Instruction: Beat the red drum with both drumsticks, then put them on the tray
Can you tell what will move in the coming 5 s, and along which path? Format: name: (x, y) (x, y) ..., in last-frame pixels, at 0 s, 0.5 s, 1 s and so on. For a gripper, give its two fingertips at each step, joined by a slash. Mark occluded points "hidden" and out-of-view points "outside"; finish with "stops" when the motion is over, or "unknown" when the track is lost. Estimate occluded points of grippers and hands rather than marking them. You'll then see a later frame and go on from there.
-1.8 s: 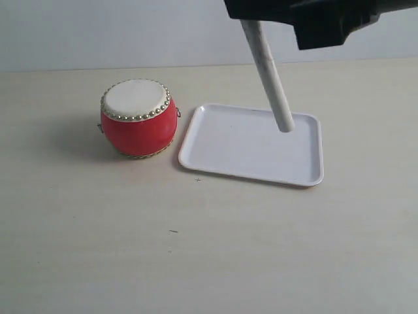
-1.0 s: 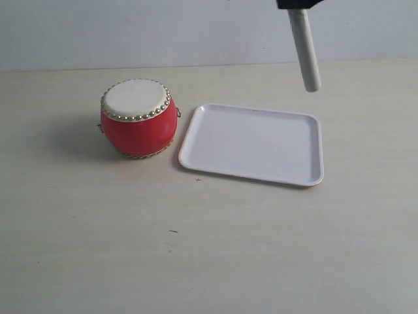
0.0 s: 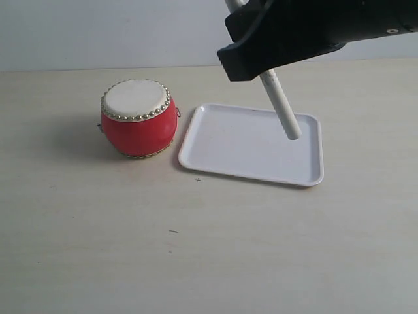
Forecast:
wooden drumstick: (255, 43) (255, 44) (255, 50) (240, 80) (221, 101) (220, 75) (215, 77) (205, 92) (204, 97) (201, 86) (203, 98)
wooden drumstick: hidden hidden hidden hidden (3, 88) (18, 110) (44, 104) (53, 105) (53, 103) (57, 112) (56, 103)
robot's left gripper: outside outside outside outside outside (12, 100)/(21, 110) (46, 103)/(51, 113) (56, 105)/(63, 115) (52, 98)/(59, 108) (55, 121)/(60, 131) (35, 101)/(41, 112)
robot's right gripper: (229, 27)/(242, 17) (228, 27)/(242, 17) (231, 30)/(244, 21) (211, 85)/(221, 74) (202, 109)/(210, 99) (212, 89)/(216, 77) (210, 79)/(210, 67) (205, 101)/(205, 90) (203, 104)/(203, 94) (197, 82)/(198, 71) (205, 110)/(205, 100)

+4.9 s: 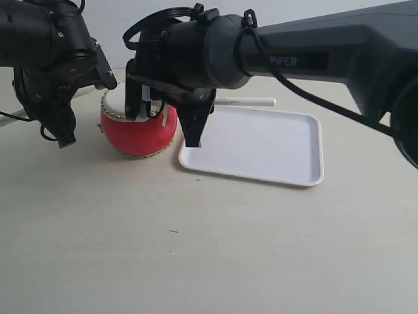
red drum: (138, 118) (138, 118) (138, 118) (138, 118) (138, 118) (138, 118) (138, 118) (138, 118) (133, 117) (129, 116) (129, 116)
white tray: (251, 144) (251, 144) (251, 144) (251, 144) (251, 144) (251, 144) (251, 144) (251, 144) (250, 147) (244, 156) (243, 158)
wooden drumstick: (203, 100) (203, 83) (203, 73) (203, 73) (214, 72) (237, 70) (261, 69) (262, 92) (262, 120) (261, 140) (260, 143)
wooden drumstick: (56, 101) (62, 116) (69, 125) (76, 127) (106, 117) (162, 92) (218, 67) (227, 90) (224, 112) (224, 136) (223, 140)
robot's left gripper: (36, 105)/(42, 115) (55, 116)/(60, 126) (45, 129)/(50, 139) (52, 105)/(58, 115) (44, 135)/(50, 145) (154, 38)/(164, 43) (230, 69)/(239, 68) (227, 106)/(236, 106) (225, 118)/(234, 116) (223, 141)/(231, 138) (223, 141)/(231, 138)
robot's right gripper: (203, 108)/(204, 97) (207, 104)/(207, 93) (199, 91)/(201, 80) (205, 113)/(207, 103) (201, 81)/(204, 70) (248, 91)/(255, 85) (262, 79)/(270, 74) (256, 94)/(263, 89) (255, 121)/(262, 116) (249, 140)/(255, 135) (248, 142)/(255, 137)

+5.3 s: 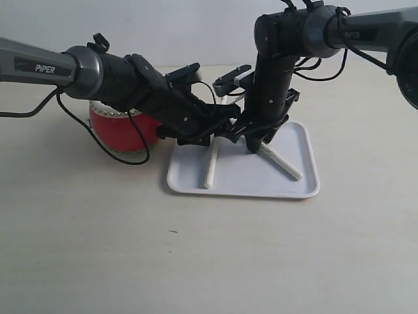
robot's left gripper: (213, 143)/(240, 137) (217, 117)/(248, 108) outside outside outside outside outside outside (1, 211)/(1, 212) (0, 220)/(1, 220) (3, 223)/(4, 223)
robot's right gripper: (250, 151)/(264, 141) (247, 128)/(263, 118) (239, 14)/(240, 14) outside outside outside outside outside outside stops

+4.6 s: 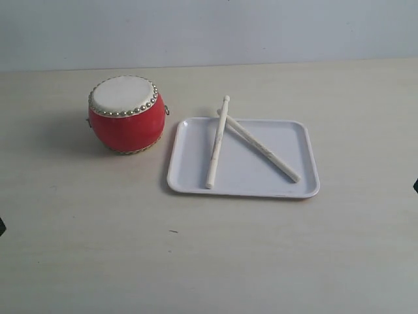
robot's left gripper: (2, 222)/(3, 222) (3, 223)/(4, 223) (17, 242)/(17, 243) outside outside outside outside stops

